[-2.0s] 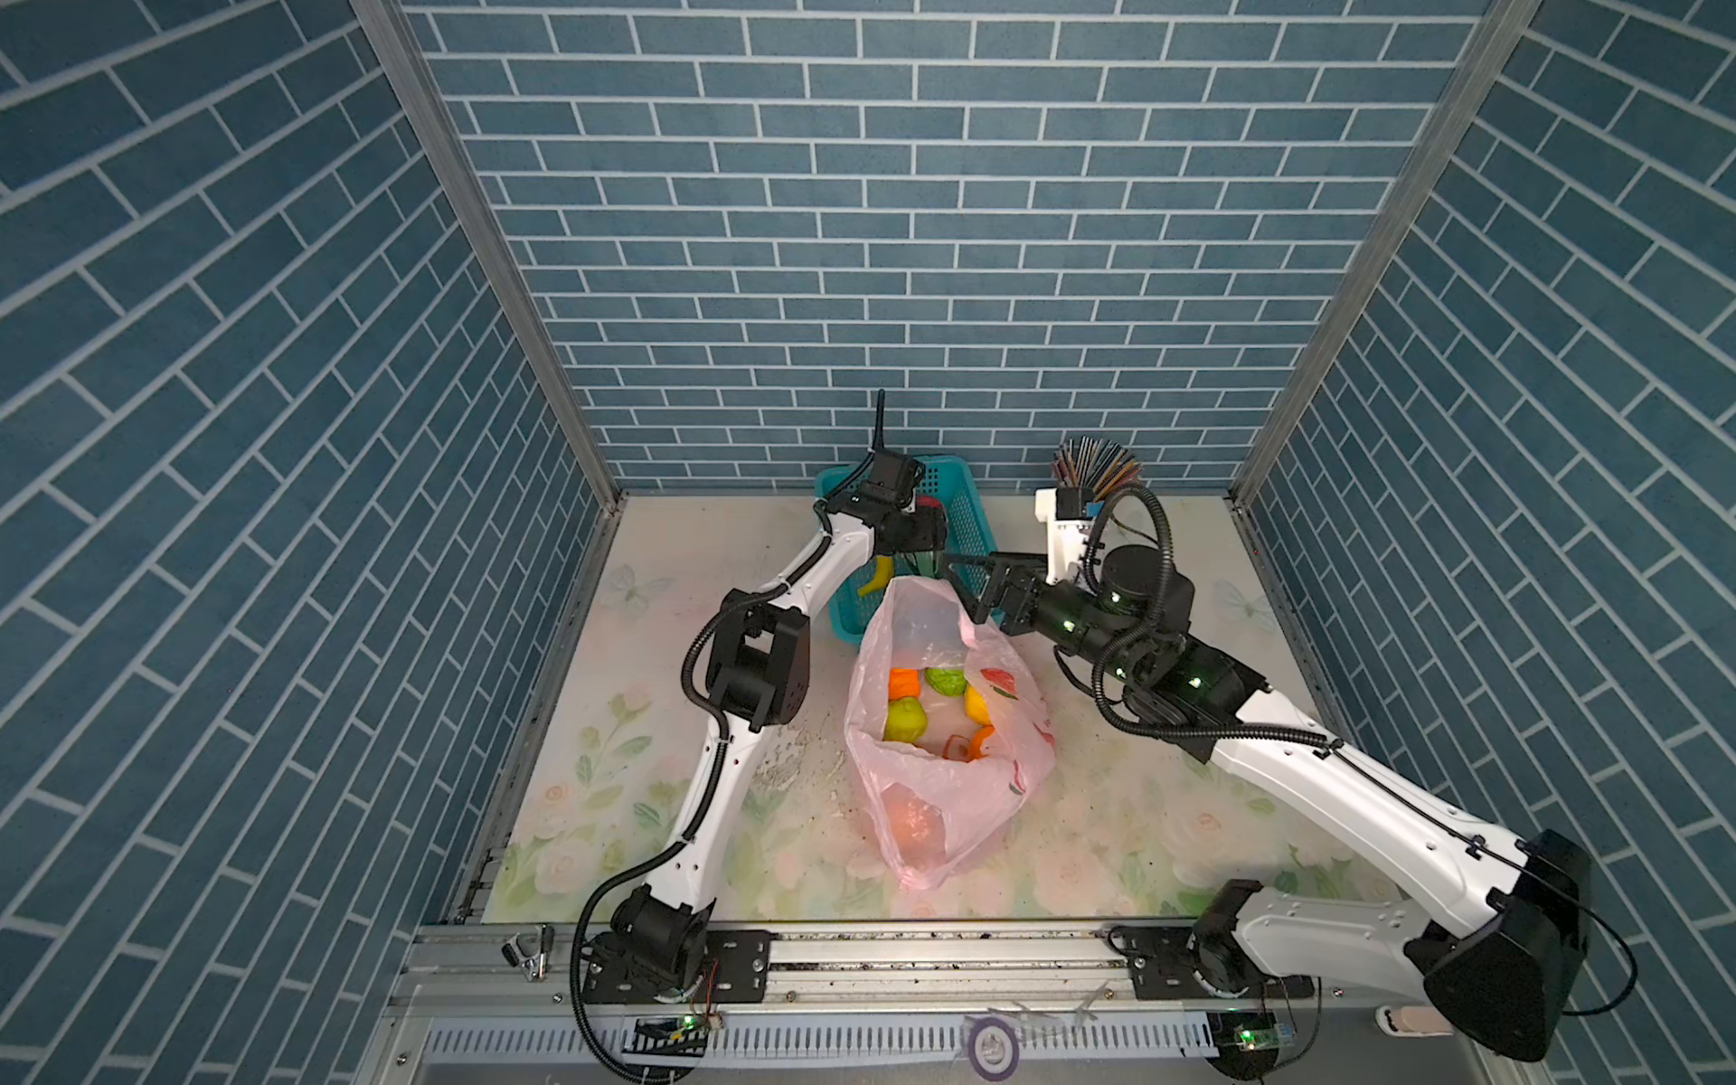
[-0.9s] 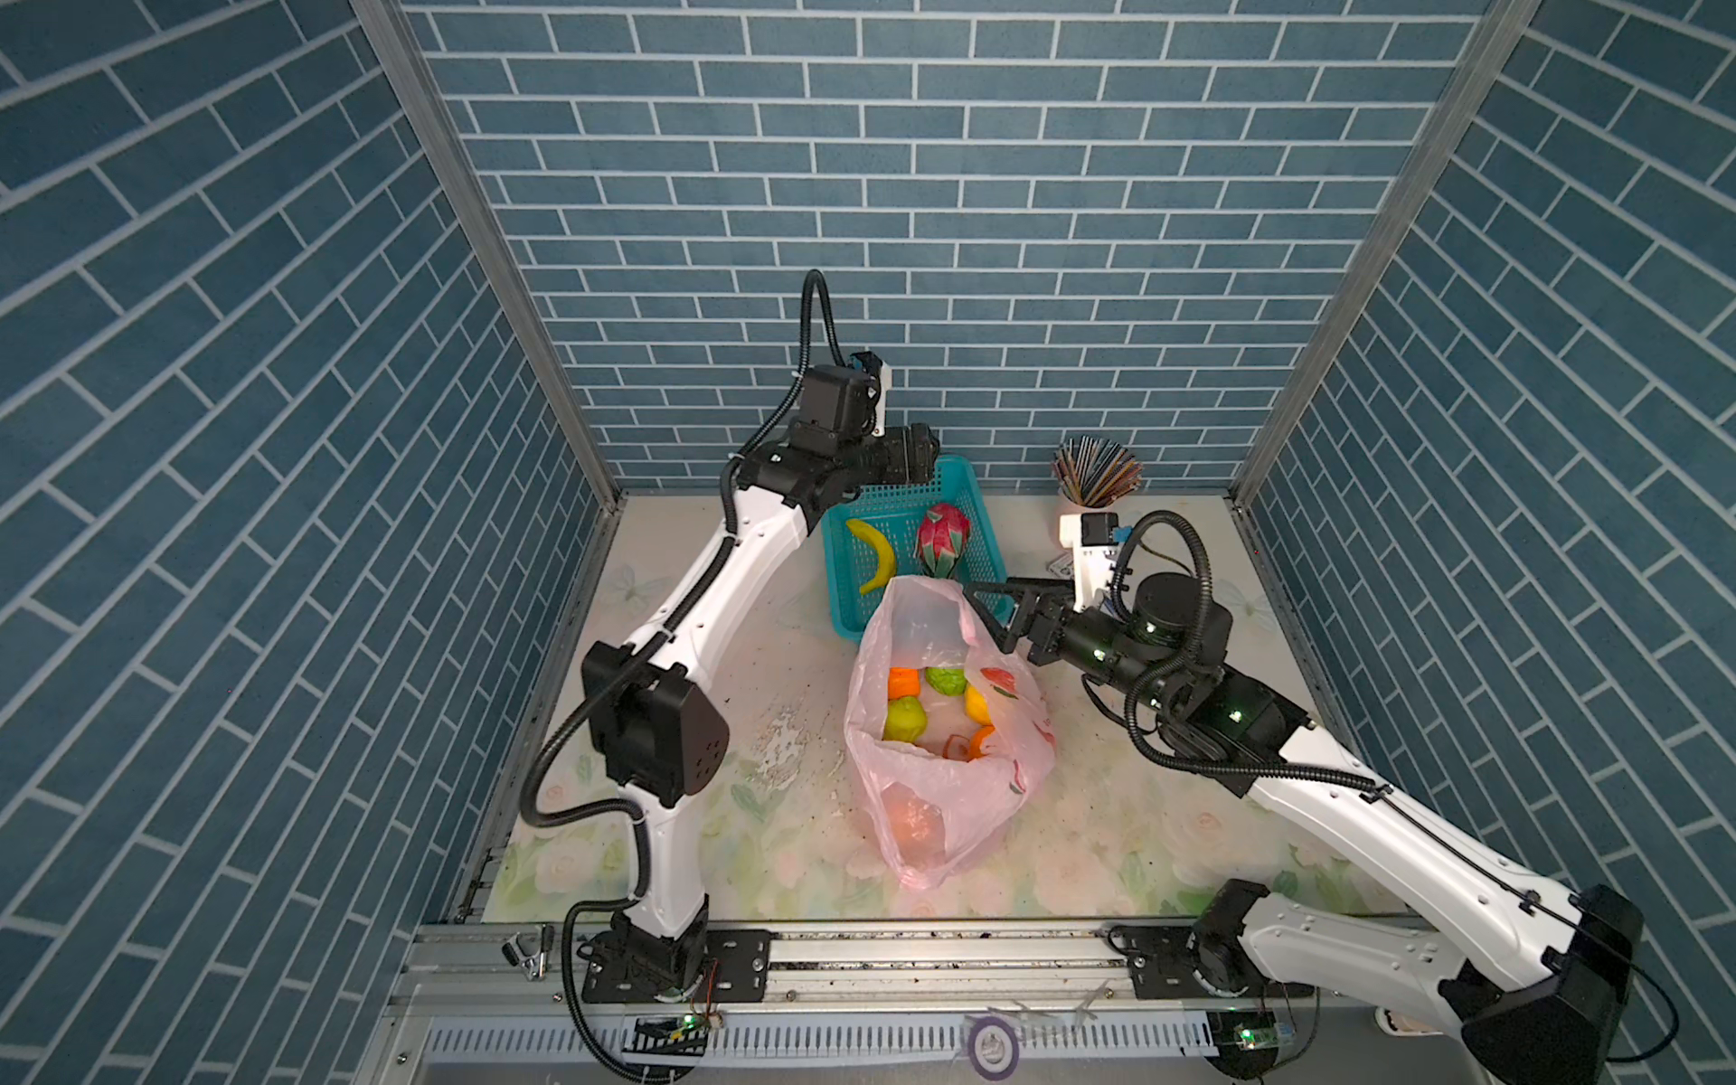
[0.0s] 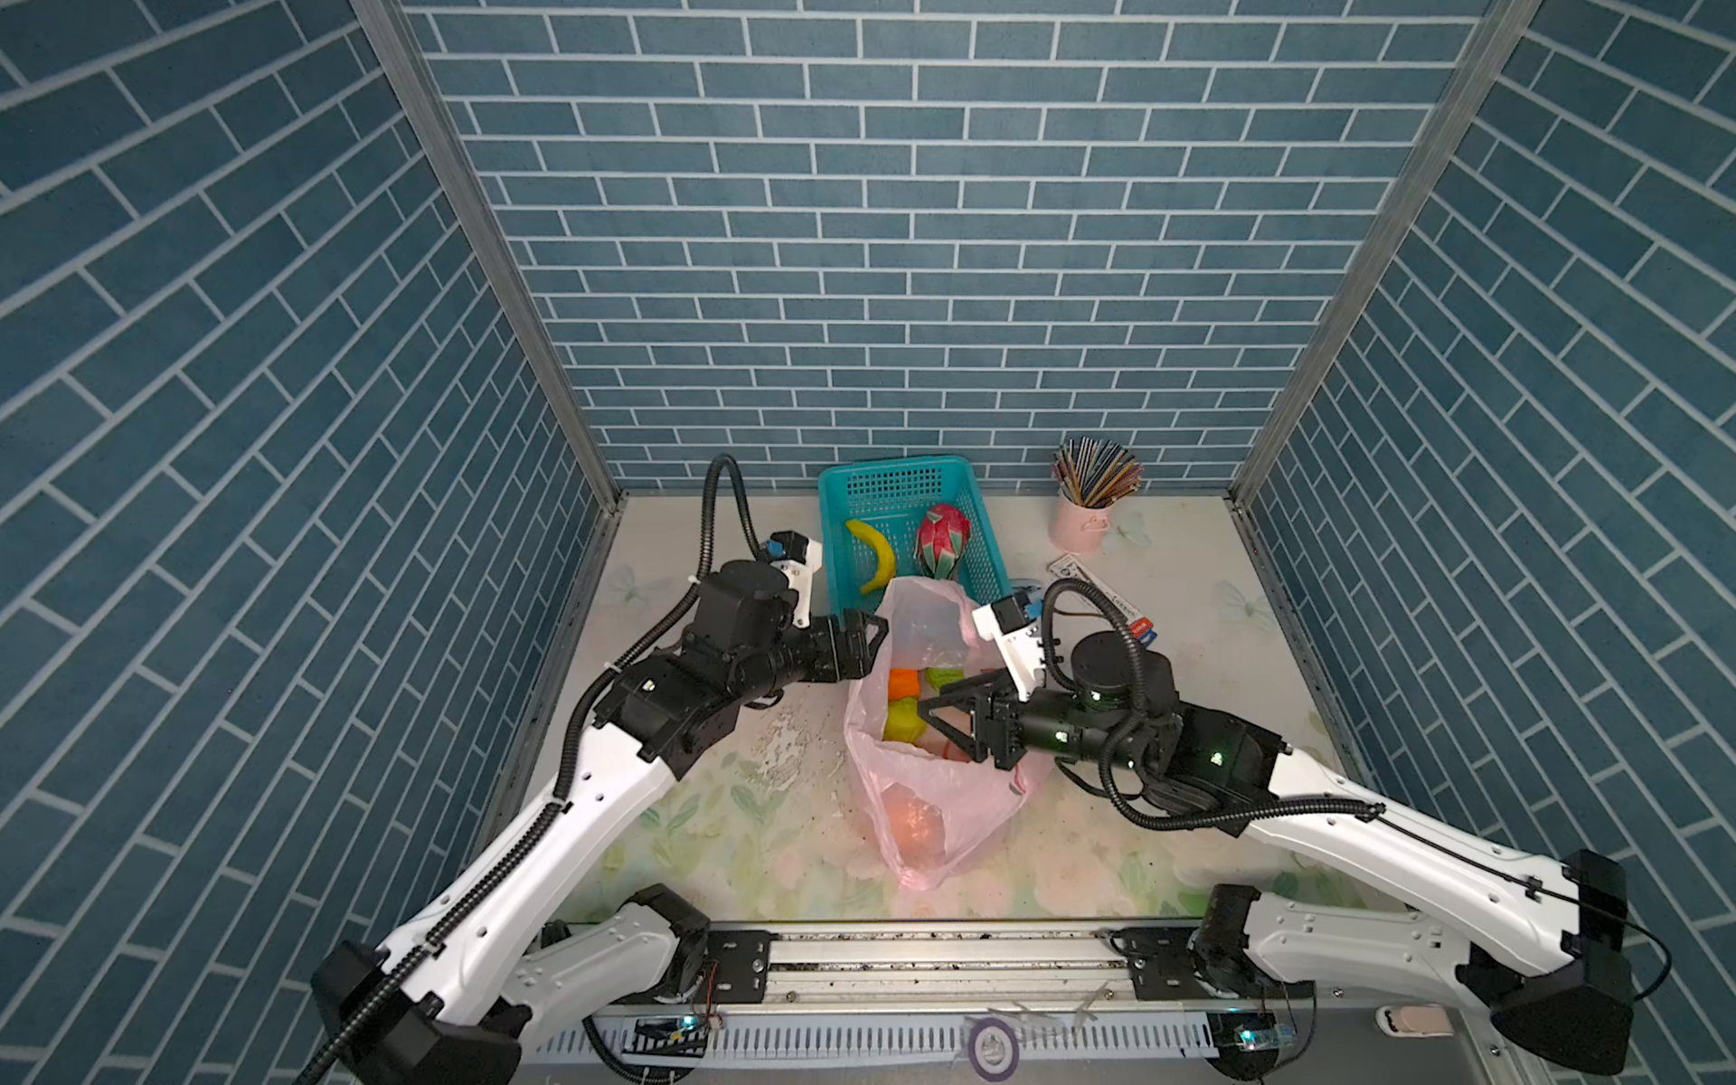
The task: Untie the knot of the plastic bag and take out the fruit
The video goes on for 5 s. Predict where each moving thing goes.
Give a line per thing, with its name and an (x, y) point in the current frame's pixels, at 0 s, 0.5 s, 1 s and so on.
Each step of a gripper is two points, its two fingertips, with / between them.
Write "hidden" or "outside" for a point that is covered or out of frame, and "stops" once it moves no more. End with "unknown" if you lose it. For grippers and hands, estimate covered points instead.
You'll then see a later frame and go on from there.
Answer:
pink plastic bag: (944, 732) (938, 743) (938, 776) (936, 778) (938, 776) (936, 772) (936, 767) (936, 766) (938, 771) stops
robot's left gripper: (829, 628)/(887, 627) (856, 714)/(895, 712) (848, 773)/(899, 771) (852, 800)/(877, 799) (849, 799)/(871, 798) (842, 802)/(854, 801) (838, 798)/(850, 798) (822, 778)/(872, 777) (828, 752)/(878, 751) (832, 743)/(883, 742) (835, 734)/(887, 736)
robot's right gripper: (919, 708)/(940, 693) (917, 784)/(935, 772) (916, 881)/(931, 867) (918, 819)/(942, 804) (901, 749)/(935, 747) (891, 725)/(934, 726) (875, 724)/(920, 725) (879, 721)/(911, 723) (885, 729)/(917, 727) (911, 744)/(941, 738) (925, 743)/(950, 731)

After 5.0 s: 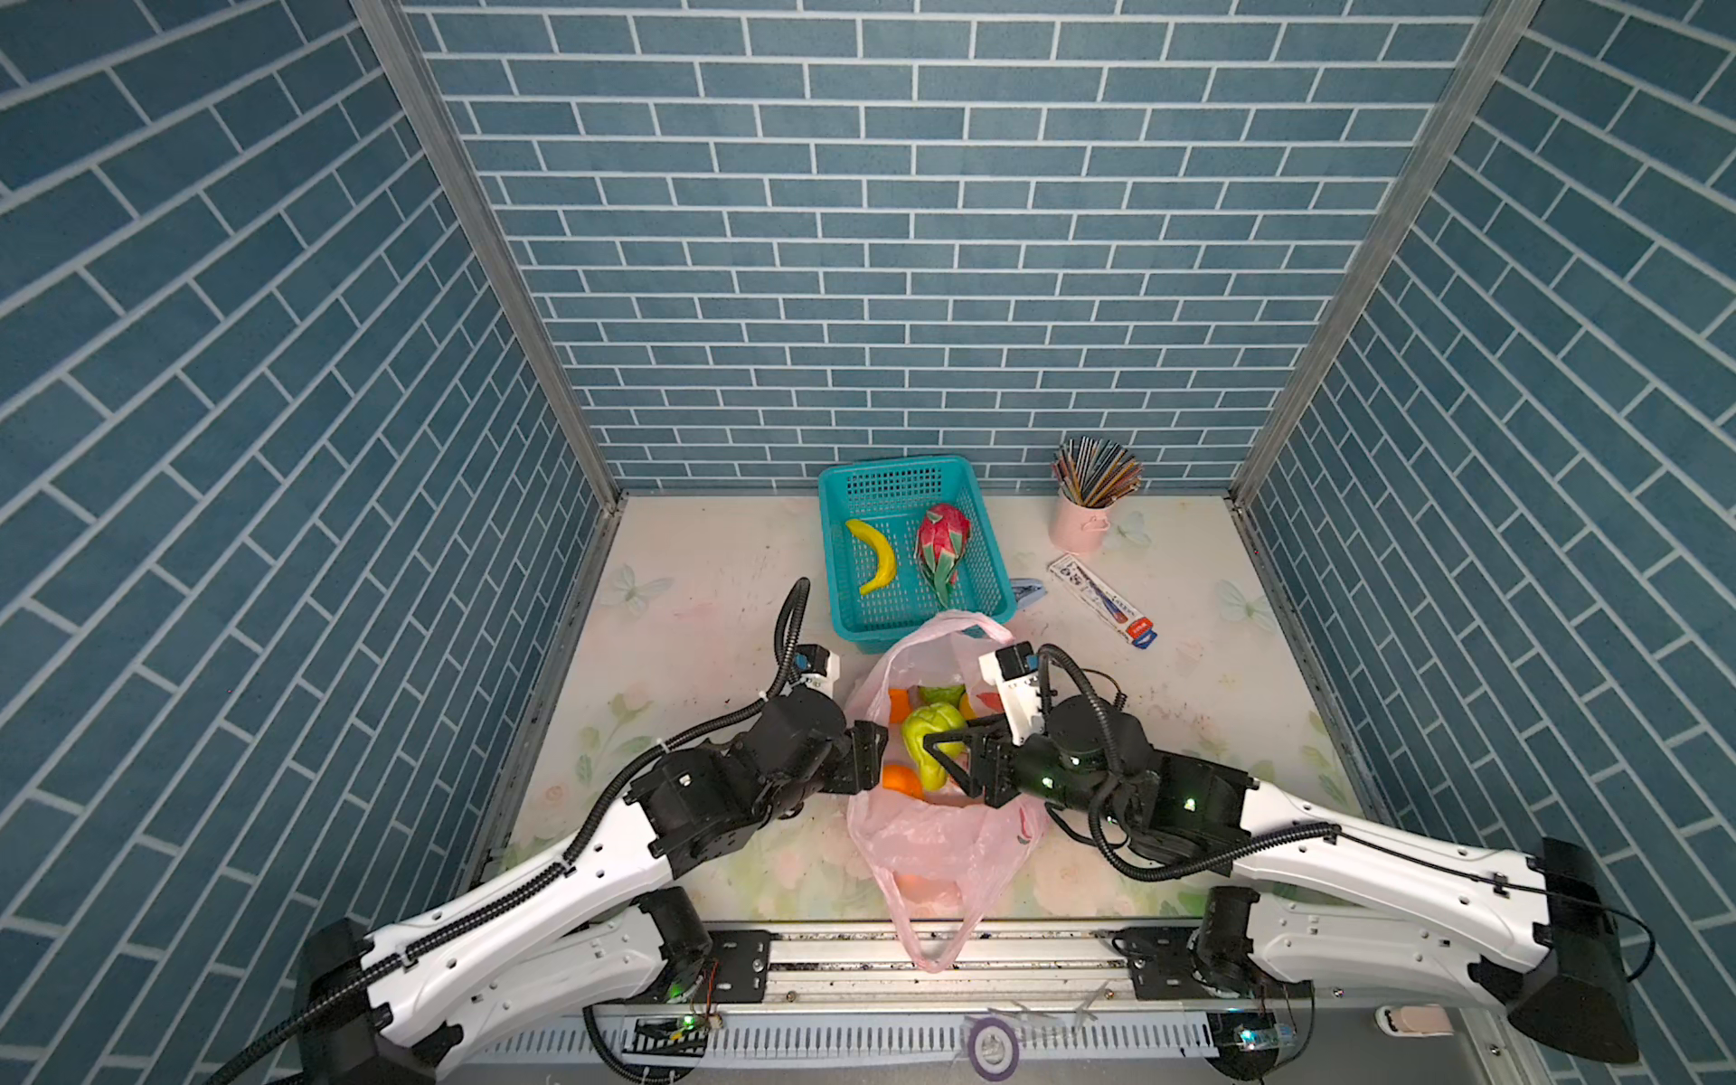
yellow-green pear: (933, 741) (944, 665) (944, 586) (942, 577) (937, 552) (929, 508) (918, 457) (934, 486) (945, 545) (950, 566) (954, 587)
robot's left gripper: (836, 732)/(887, 735) (845, 676)/(894, 691) (877, 611)/(931, 671) (911, 569)/(968, 627) (920, 563)/(953, 593) (908, 531)/(930, 546) (895, 467)/(915, 475) (917, 513)/(932, 517) (933, 566)/(947, 568) (934, 593)/(964, 596) (926, 575)/(972, 579)
robot's right gripper: (926, 742)/(951, 730) (939, 664)/(963, 651) (939, 587)/(962, 580) (934, 581)/(953, 574) (936, 569)/(957, 563) (960, 554)/(993, 545) (992, 543)/(1037, 536) (1044, 552)/(1086, 554) (1044, 574)/(1080, 573) (1042, 587)/(1079, 584) (1055, 595)/(1092, 590)

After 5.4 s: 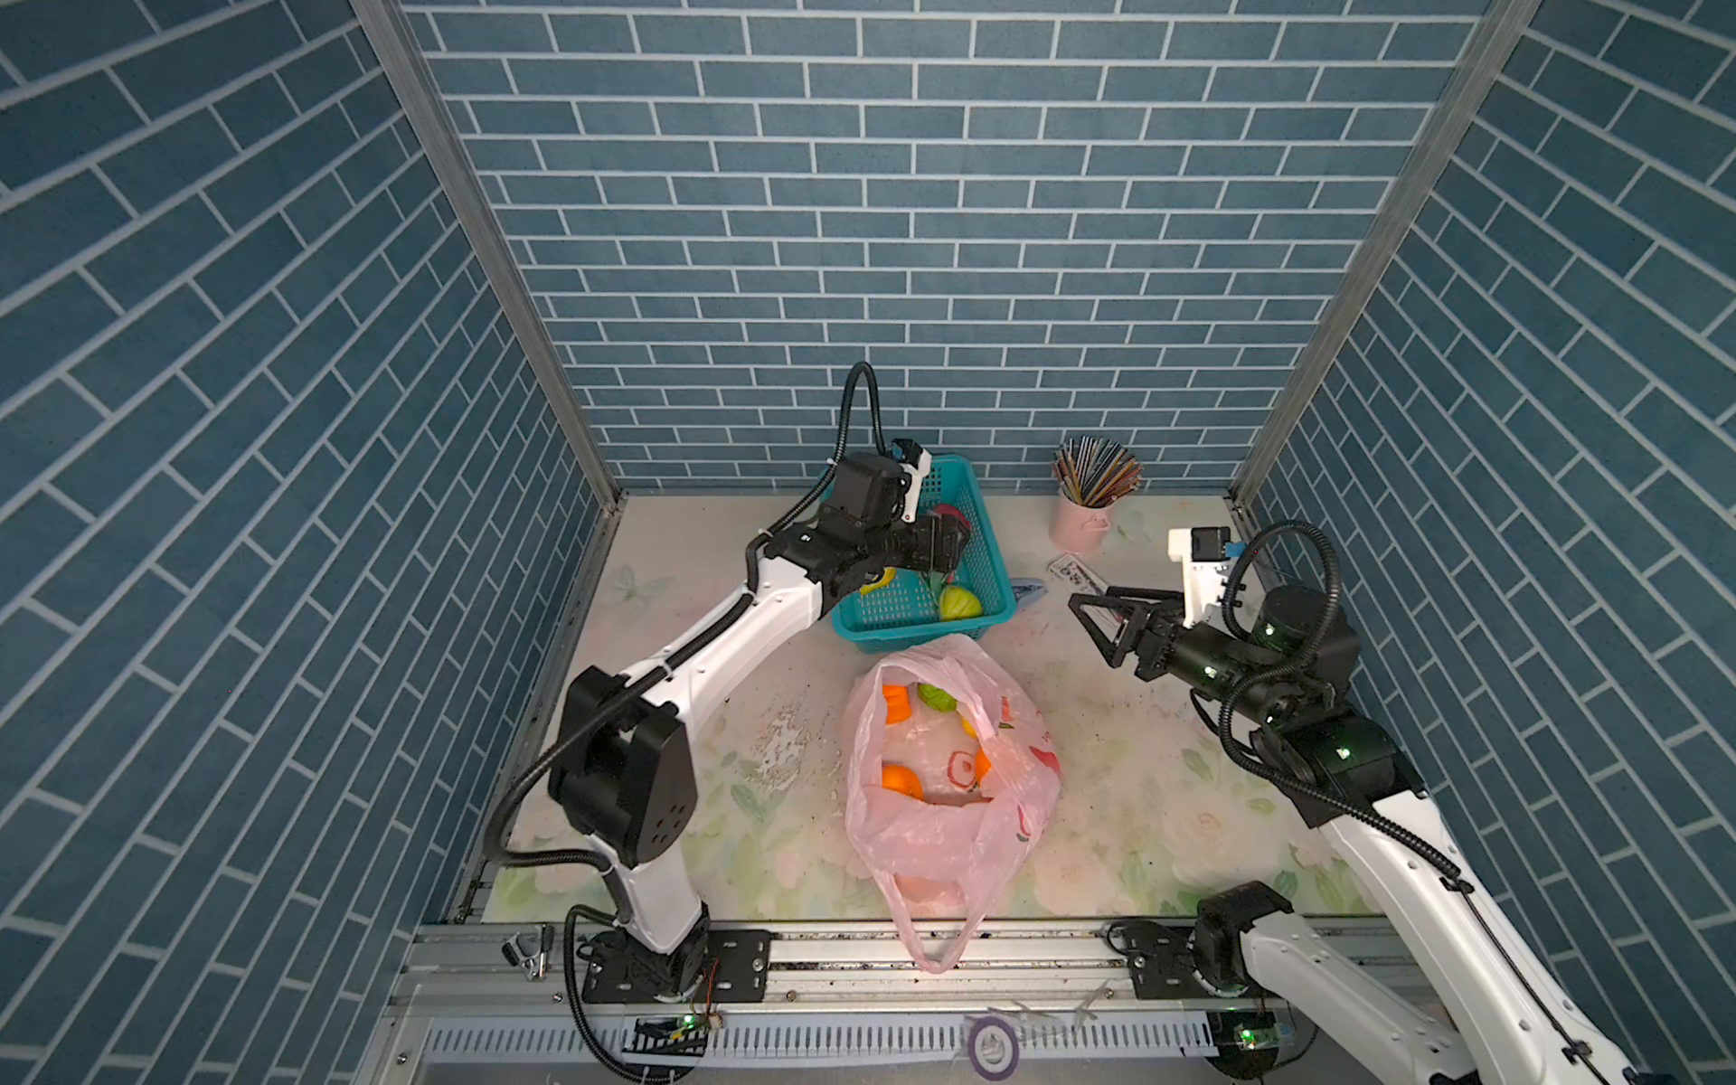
pink plastic bag: (949, 792) (949, 792) (949, 792) (948, 790) (943, 781) (942, 779) (946, 767) (950, 756) stops
robot's left gripper: (915, 527)/(968, 534) (890, 561)/(942, 593) (885, 635)/(923, 692) (889, 630)/(920, 658) (892, 626)/(909, 633) (892, 626)/(907, 632) (888, 626)/(904, 633) (887, 627)/(903, 633) (880, 623)/(911, 637) stops
robot's right gripper: (1074, 598)/(1108, 591) (1072, 623)/(1102, 613) (1052, 665)/(1079, 652) (994, 763)/(1023, 744) (948, 799)/(975, 774) (920, 747)/(953, 727) (952, 722)/(997, 703) (964, 714)/(1020, 696) (967, 706)/(1010, 694) (956, 703)/(999, 692) (943, 700)/(984, 689)

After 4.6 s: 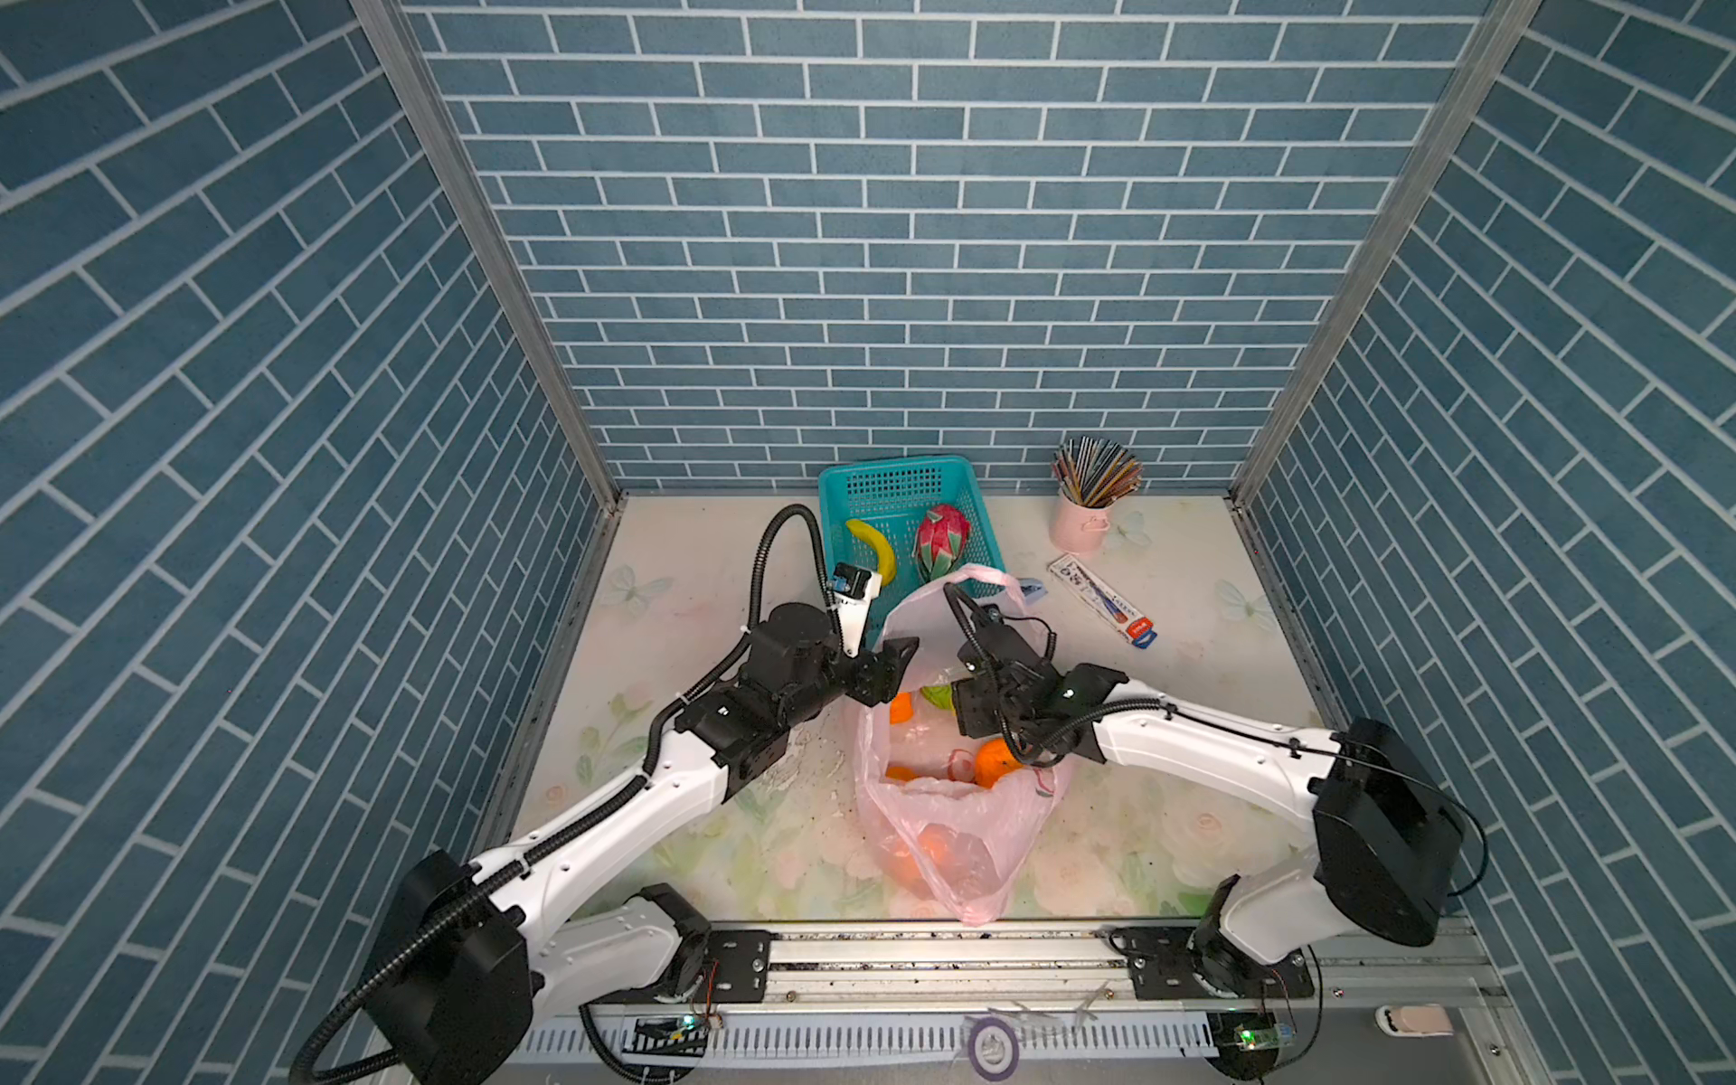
round yellow fruit: hidden (958, 703) (963, 675) (980, 642) (981, 635) (970, 644) (947, 593) (920, 527) (895, 490) (892, 488) hidden
robot's left gripper: (874, 623)/(917, 643) (873, 622)/(917, 642) (874, 602)/(919, 633) (923, 619)/(962, 686) (954, 624)/(988, 696) (960, 620)/(986, 671) (954, 599)/(987, 651) (904, 507)/(950, 542) (869, 474)/(913, 488) (873, 491)/(912, 498) (867, 533)/(903, 543)
robot's right gripper: (954, 700)/(997, 689) (941, 700)/(981, 688) (945, 673)/(982, 660) (964, 637)/(999, 625) (963, 637)/(992, 627) (948, 643)/(975, 633) (947, 635)/(982, 622) (967, 577)/(1012, 568) (956, 553)/(1003, 551) stops

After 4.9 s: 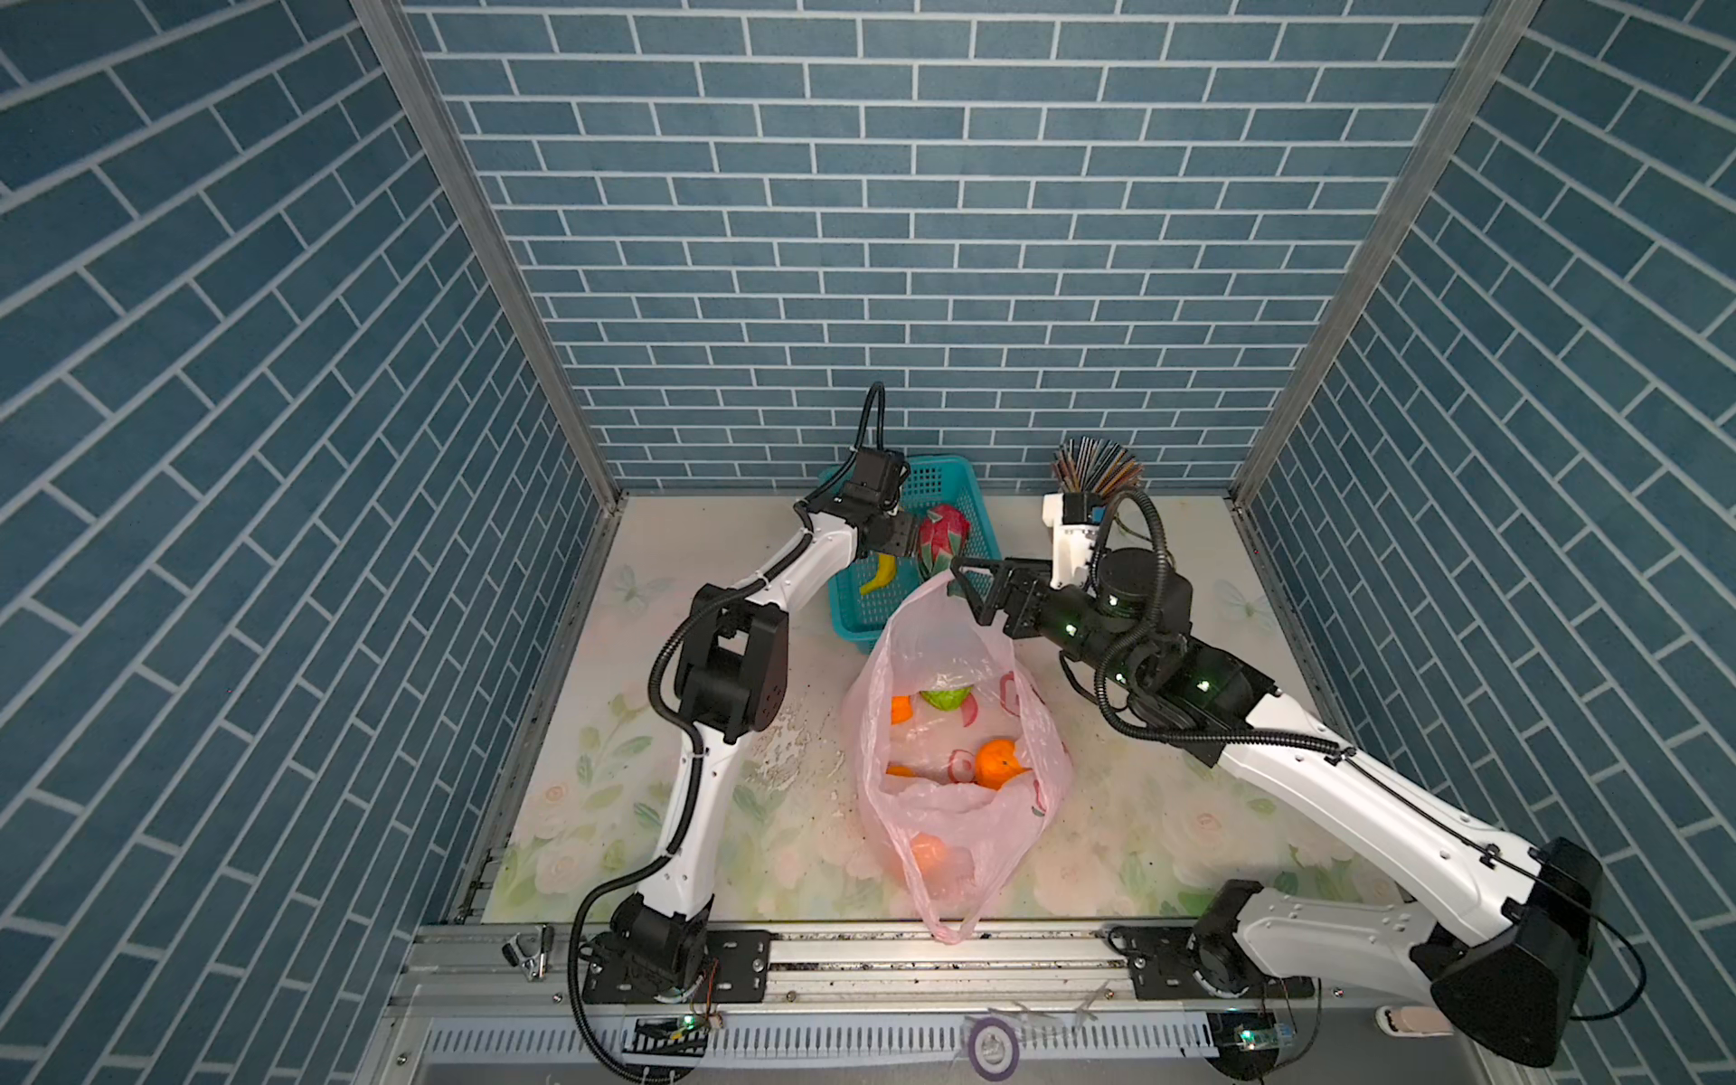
pink plastic bag: (958, 749) (958, 749) (958, 749) (958, 752) (958, 756) (956, 755) (952, 762) (945, 788) stops
robot's left gripper: (870, 524)/(907, 533) (862, 535)/(899, 545) (852, 544)/(901, 556) (842, 504)/(897, 513) (850, 522)/(903, 537) (853, 598)/(901, 620) (870, 675)/(912, 693) (849, 755)/(892, 766) (843, 764)/(877, 768) (842, 781)/(877, 783) (837, 793)/(872, 793)
robot's right gripper: (955, 561)/(1004, 562) (956, 561)/(1004, 563) (965, 567)/(1011, 572) (974, 580)/(1016, 584) (954, 629)/(994, 624) (959, 720)/(1002, 707) (945, 776)/(977, 764) (928, 843)/(953, 829) (906, 795)/(946, 776) (884, 769)/(932, 755) (875, 795)/(924, 780)

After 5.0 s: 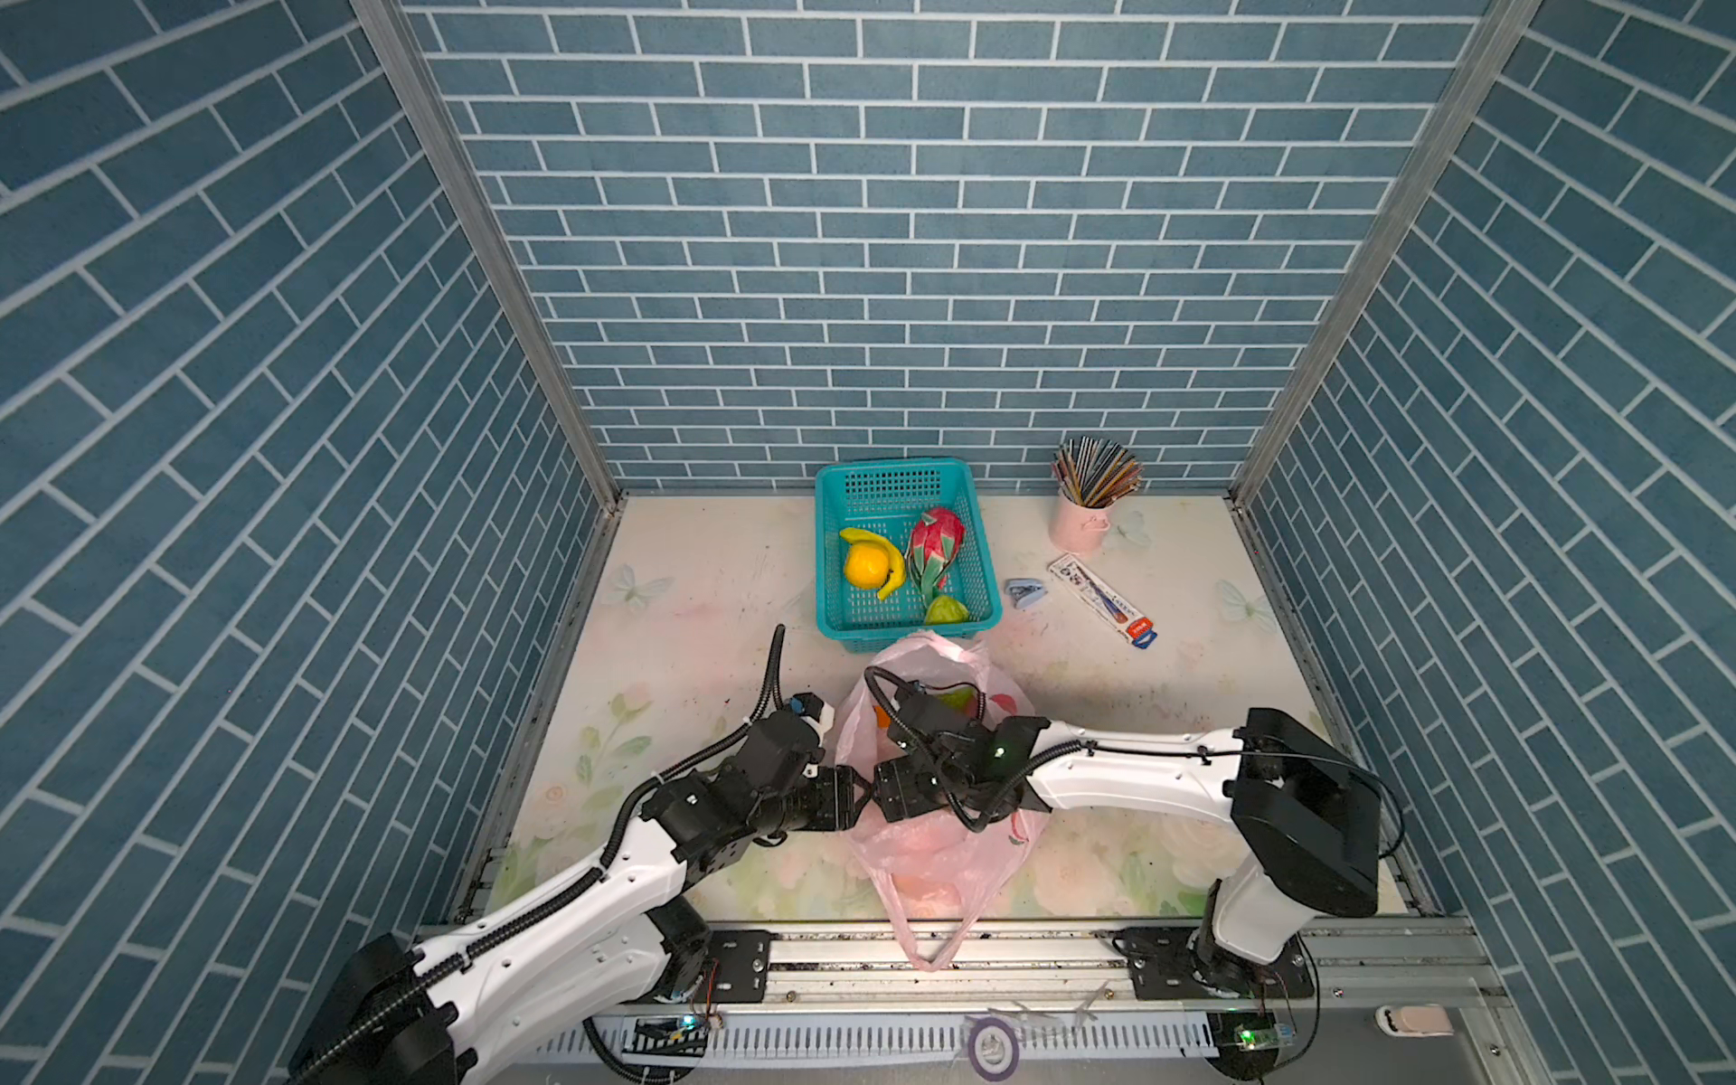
orange: hidden hidden (947, 754) (972, 753) (996, 747) (985, 754) (985, 756) (983, 756) (977, 757) (1019, 700) (1055, 651)
small tangerine: (887, 716) (890, 716) (885, 697) (893, 685) (896, 677) (903, 673) hidden hidden hidden hidden hidden
robot's left gripper: (837, 793)/(872, 792) (839, 794)/(873, 795) (855, 794)/(862, 794) (849, 791)/(855, 791) (841, 777)/(869, 778) (866, 696)/(913, 723) (941, 690)/(973, 750) (975, 672)/(992, 696) (955, 631)/(973, 643) (935, 655)/(947, 661) (967, 714)/(971, 717)
robot's right gripper: (874, 794)/(925, 778) (892, 791)/(925, 781) (920, 754)/(953, 752) (948, 724)/(982, 731) (958, 728)/(990, 736) (959, 728)/(988, 735) (960, 724)/(988, 731) (958, 727)/(986, 733) (947, 752)/(975, 749) (988, 716)/(1012, 709) (1039, 626)/(1063, 626)

